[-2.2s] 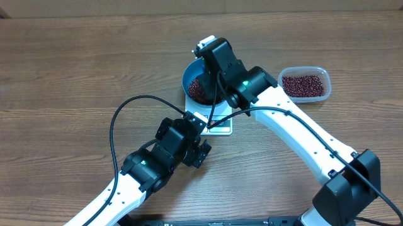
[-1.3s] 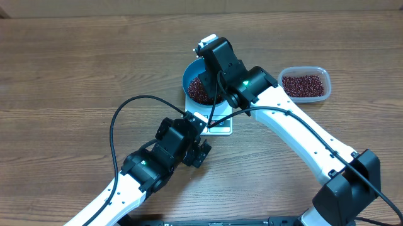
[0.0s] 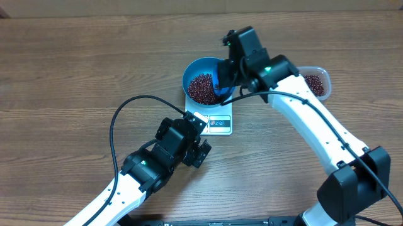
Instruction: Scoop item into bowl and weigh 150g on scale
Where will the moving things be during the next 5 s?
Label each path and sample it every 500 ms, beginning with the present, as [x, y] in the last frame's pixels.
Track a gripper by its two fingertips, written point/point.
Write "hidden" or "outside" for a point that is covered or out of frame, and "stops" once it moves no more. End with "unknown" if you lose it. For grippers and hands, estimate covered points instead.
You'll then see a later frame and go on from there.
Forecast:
blue scoop: [224, 82] [222, 81] [220, 79] [217, 80] [218, 79] [207, 85] [208, 86] [210, 84] [215, 79] [219, 76] [220, 74]
robot's right gripper: [225, 71]/[225, 71] [224, 71]/[224, 71] [223, 69]/[223, 69] [218, 71]/[218, 71] [218, 71]/[218, 71] [206, 81]/[206, 81] [206, 83]/[206, 83] [212, 75]/[213, 75] [226, 66]/[226, 66] stops

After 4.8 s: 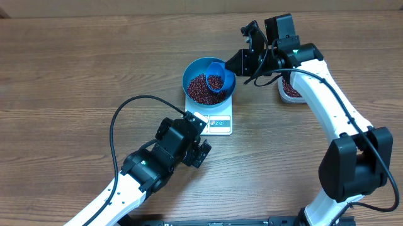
blue scoop: [220, 76] [220, 72] [213, 82] [219, 76] [221, 68] [223, 69] [224, 70] [223, 71] [223, 72] [225, 70] [229, 69]
robot's right gripper: [228, 66]/[228, 66] [231, 61]/[231, 61] [217, 73]/[217, 73] [218, 68]/[218, 68] [223, 62]/[223, 62] [225, 63]/[225, 63] [224, 63]/[224, 63] [222, 64]/[222, 64] [221, 64]/[221, 64] [225, 63]/[225, 63] [230, 63]/[230, 63]

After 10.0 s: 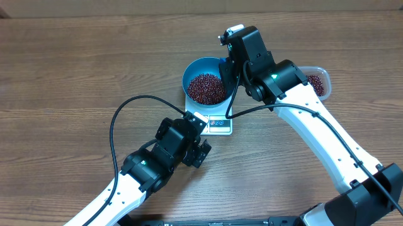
blue scoop: [230, 73] [229, 73] [229, 75] [229, 76] [228, 76] [228, 76] [227, 77] [226, 78] [225, 79] stops
robot's right gripper: [230, 65]/[230, 65] [228, 65]/[228, 65] [229, 68]/[229, 68] [229, 68]/[229, 68] [228, 68]/[228, 68] [227, 69]/[227, 69] [227, 70]/[227, 70] [226, 70]/[226, 70] [226, 71]/[226, 71] [225, 71]/[225, 71] [223, 73]/[223, 73]

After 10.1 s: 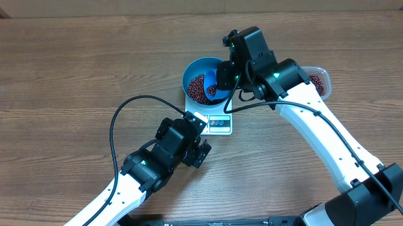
blue scoop: [217, 83] [228, 70] [255, 66] [291, 66] [310, 69] [320, 72] [299, 68] [238, 62] [216, 75] [216, 78] [215, 80]
robot's right gripper: [221, 74]/[221, 74] [233, 60]/[233, 60] [263, 51]/[263, 51] [304, 54]/[304, 54] [329, 60]/[329, 60] [321, 58]/[321, 58] [296, 51]/[296, 51] [235, 59]/[235, 59] [220, 65]/[220, 65] [218, 70]/[218, 70] [214, 75]/[214, 75]

